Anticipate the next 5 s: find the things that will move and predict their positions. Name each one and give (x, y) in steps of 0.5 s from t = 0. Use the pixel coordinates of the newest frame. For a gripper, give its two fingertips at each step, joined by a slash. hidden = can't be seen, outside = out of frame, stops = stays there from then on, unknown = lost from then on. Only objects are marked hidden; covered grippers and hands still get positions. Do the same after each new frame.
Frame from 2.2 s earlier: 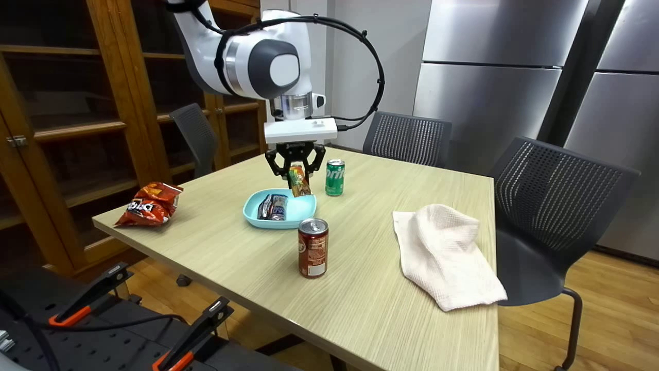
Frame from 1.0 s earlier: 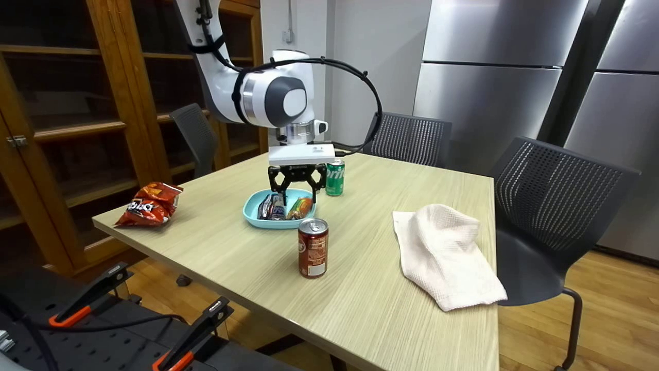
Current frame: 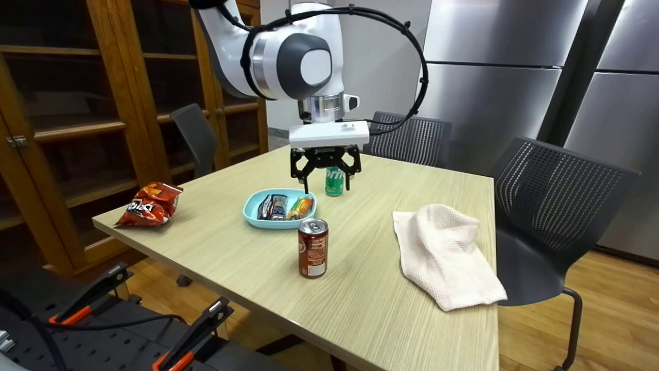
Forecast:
gripper: (346, 189)/(309, 193) (384, 196)/(343, 198) (405, 205)/(362, 206) (425, 226)/(382, 226) (432, 243)/(390, 242) (432, 258)/(390, 257) (435, 260)/(393, 259) (438, 253)/(395, 253) (442, 251)/(400, 252) (436, 251)/(394, 253) (425, 258)/(383, 260)

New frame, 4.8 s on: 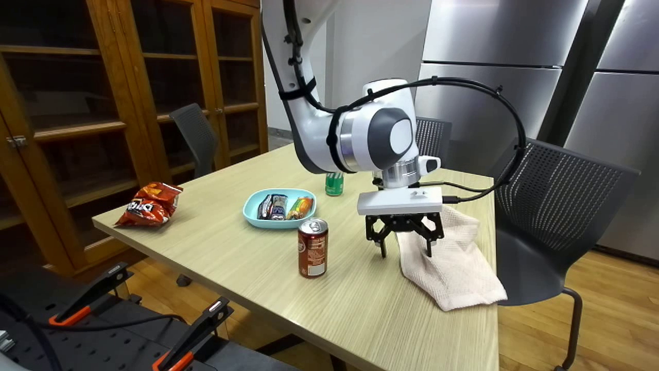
white cloth towel: (445, 257) (445, 257) (445, 257) (445, 257) (446, 257) (446, 257) (443, 254) (440, 251) (435, 246) (423, 236) (406, 229)
gripper: (428, 256)/(386, 257) (426, 258)/(384, 260) (435, 260)/(392, 262) (441, 261)/(397, 263) (435, 264)/(404, 266) (419, 265)/(415, 265) (422, 264)/(420, 265) (424, 249)/(423, 250) (423, 230)/(421, 230) (409, 217)/(407, 217) (389, 205)/(387, 206)

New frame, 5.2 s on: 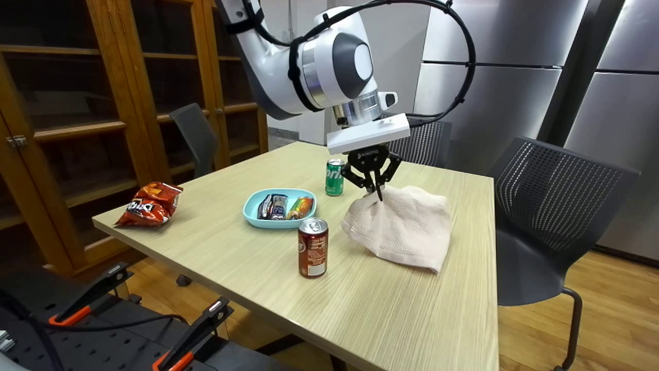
white cloth towel: (399, 226) (371, 220) (342, 214) (316, 204) (303, 200) (295, 201) (286, 201) (279, 201) (275, 204) (274, 211) (272, 211)
gripper: (379, 201)/(378, 201) (348, 193)/(347, 194) (318, 186)/(316, 186) (290, 177)/(289, 178) (272, 178)/(271, 179) (267, 184)/(265, 185) (255, 182)/(254, 183) (248, 183)/(247, 183) (240, 184)/(239, 185) (246, 177)/(228, 186) (252, 158)/(217, 172)

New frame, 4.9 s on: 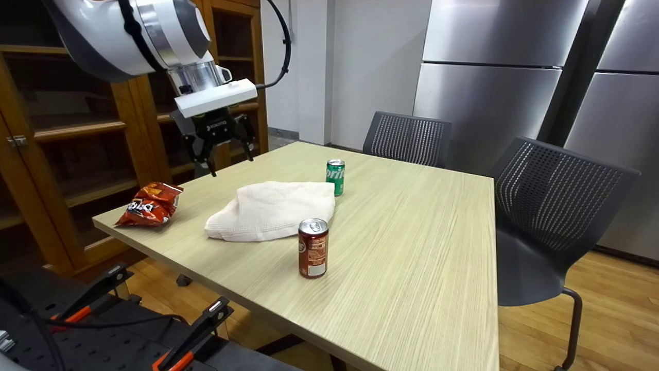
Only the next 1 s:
gripper: (249, 160)/(216, 175) (265, 158)/(227, 169) (279, 163)/(236, 167)

